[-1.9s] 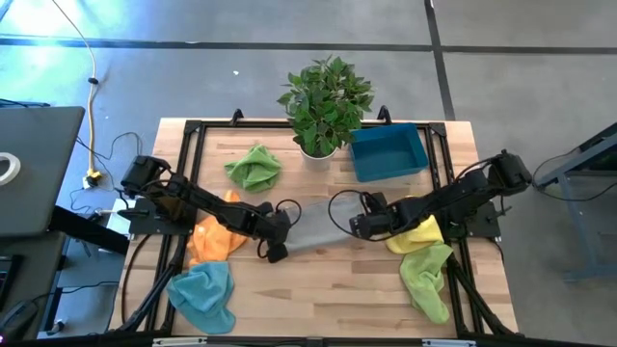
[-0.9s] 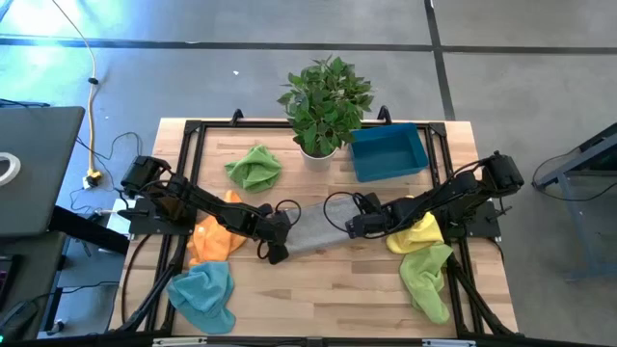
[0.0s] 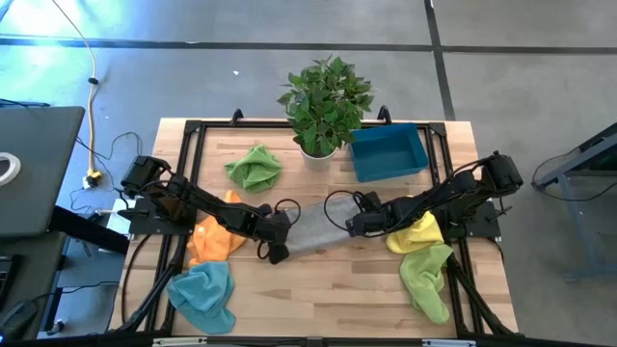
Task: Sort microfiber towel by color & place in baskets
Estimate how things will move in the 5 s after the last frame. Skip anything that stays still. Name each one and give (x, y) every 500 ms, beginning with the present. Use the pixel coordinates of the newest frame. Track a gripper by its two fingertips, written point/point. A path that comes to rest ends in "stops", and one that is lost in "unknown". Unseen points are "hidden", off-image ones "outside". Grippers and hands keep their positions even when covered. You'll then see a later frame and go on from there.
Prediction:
robot's left gripper: (280, 236)/(283, 242) (281, 236)/(284, 241) (281, 241)/(284, 246) (279, 249)/(282, 254) (276, 239)/(278, 244) (273, 238)/(276, 243) stops
robot's right gripper: (359, 218)/(360, 218) (366, 220)/(366, 220) (370, 220)/(370, 220) (346, 212)/(346, 212) (328, 218)/(328, 218) (311, 223)/(311, 223) (305, 227)/(305, 227) (301, 233)/(306, 225) (312, 255)/(309, 244) stops

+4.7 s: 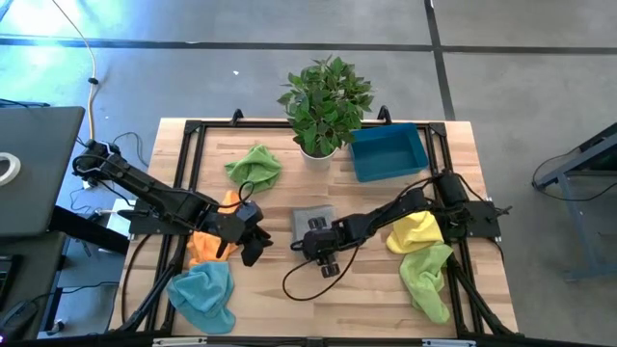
gray microfiber towel: (314, 231) (316, 231) (317, 230) (335, 219) (371, 181) (409, 157) (412, 151) (391, 152) (383, 155) (379, 155) (377, 154)
robot's left gripper: (271, 238)/(273, 244) (271, 236)/(273, 242) (271, 236)/(273, 241) (270, 236)/(272, 241) (272, 229)/(275, 234) (276, 214)/(279, 218) stops
robot's right gripper: (313, 257)/(311, 247) (311, 248)/(311, 246) (313, 246)/(313, 246) (328, 223)/(328, 223) (372, 178)/(372, 178) (408, 135)/(408, 135) (410, 129)/(410, 129) (386, 139)/(386, 139) (368, 146)/(369, 145) (371, 150)/(377, 145) (380, 177)/(386, 172)

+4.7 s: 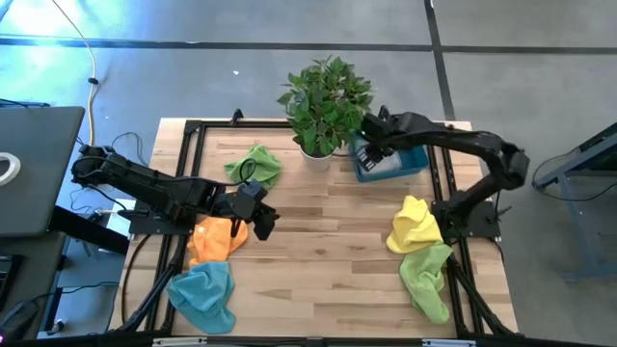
yellow microfiber towel: (415, 227) (415, 227) (415, 227) (415, 227) (415, 227) (395, 235) (375, 242) (354, 248) (335, 247) (321, 246) (322, 244)
robot's left gripper: (276, 212)/(279, 217) (276, 211)/(279, 216) (276, 213)/(279, 218) (276, 213)/(279, 218) (276, 213)/(279, 218) (276, 213)/(279, 218) (286, 215)/(287, 221) (295, 215)/(295, 223) (304, 212)/(304, 220) (315, 226)/(313, 238) (317, 230)/(315, 242)
robot's right gripper: (373, 154)/(380, 148) (394, 191)/(401, 185) (395, 227)/(402, 222) (395, 241)/(403, 237) (399, 239)/(402, 237) (393, 241)/(393, 241) (373, 243)/(373, 243) (353, 235)/(353, 235) (325, 233)/(325, 233) (322, 230)/(322, 230) (315, 219)/(315, 219)

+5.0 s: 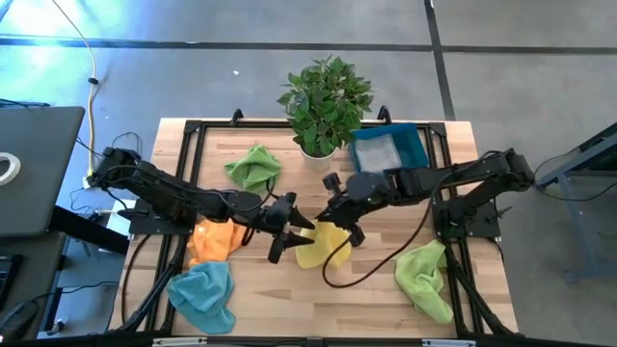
yellow microfiber towel: (322, 244) (321, 239) (321, 234) (319, 230) (317, 226) (316, 220) (315, 214) stops
robot's left gripper: (317, 230)/(315, 242) (319, 234)/(317, 246) (317, 211)/(319, 224) (316, 220)/(317, 232) (316, 213)/(317, 226) (316, 203)/(319, 215) (317, 201)/(321, 215) (317, 195)/(321, 208) (314, 212)/(316, 224) (315, 213)/(316, 216) (315, 225)/(315, 225)
robot's right gripper: (315, 219)/(315, 219) (313, 206)/(313, 206) (324, 205)/(324, 205) (329, 198)/(329, 198) (321, 190)/(321, 190) stops

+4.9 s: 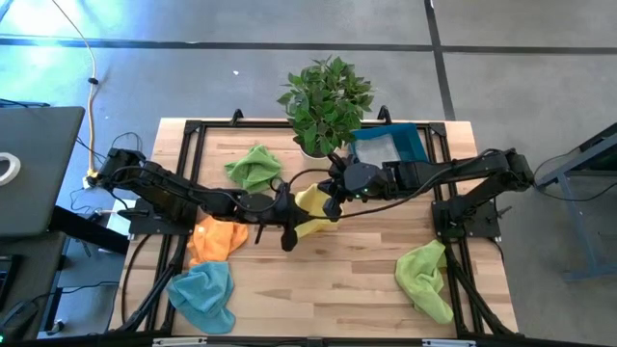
yellow microfiber towel: (314, 211) (313, 224) (310, 230) (309, 231) (308, 232) (308, 232) (307, 233) (306, 235) stops
robot's left gripper: (315, 219)/(315, 219) (296, 261)/(296, 261) (280, 263)/(280, 263) (280, 266)/(280, 266) (278, 270)/(278, 270) (278, 270)/(278, 270) (276, 274)/(276, 274) stops
robot's right gripper: (317, 187)/(317, 187) (336, 210)/(336, 202) (327, 235)/(325, 227) (327, 239)/(324, 232) (329, 249)/(325, 246) (331, 251)/(326, 249) (355, 245)/(351, 242) (326, 227)/(323, 223) (329, 231)/(326, 223) (329, 230)/(326, 222) (346, 243)/(343, 235)

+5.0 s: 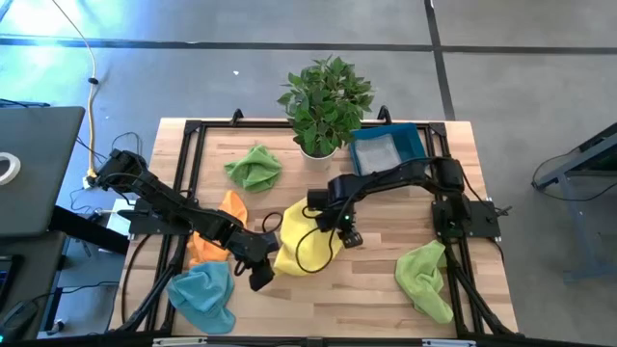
yellow microfiber towel: (307, 239) (306, 238) (306, 236) (306, 228) (306, 219) (306, 211) (308, 221) (309, 203) (311, 189) (315, 219) (321, 237)
robot's left gripper: (273, 276)/(273, 276) (272, 273)/(272, 273) (272, 272)/(272, 272) (272, 272)/(272, 272) (268, 252)/(268, 252) (264, 193)/(264, 193) (264, 201)/(264, 201) (263, 171)/(263, 171) (260, 195)/(260, 195) (268, 252)/(268, 252) (263, 269)/(263, 269)
robot's right gripper: (346, 243)/(343, 235) (351, 255)/(346, 247) (350, 252)/(345, 243) (355, 246)/(355, 246) (348, 228)/(348, 228) (353, 195)/(353, 195) (353, 203)/(353, 203) (357, 177)/(357, 177) (366, 198)/(366, 198) (365, 253)/(365, 253) (371, 270)/(371, 270)

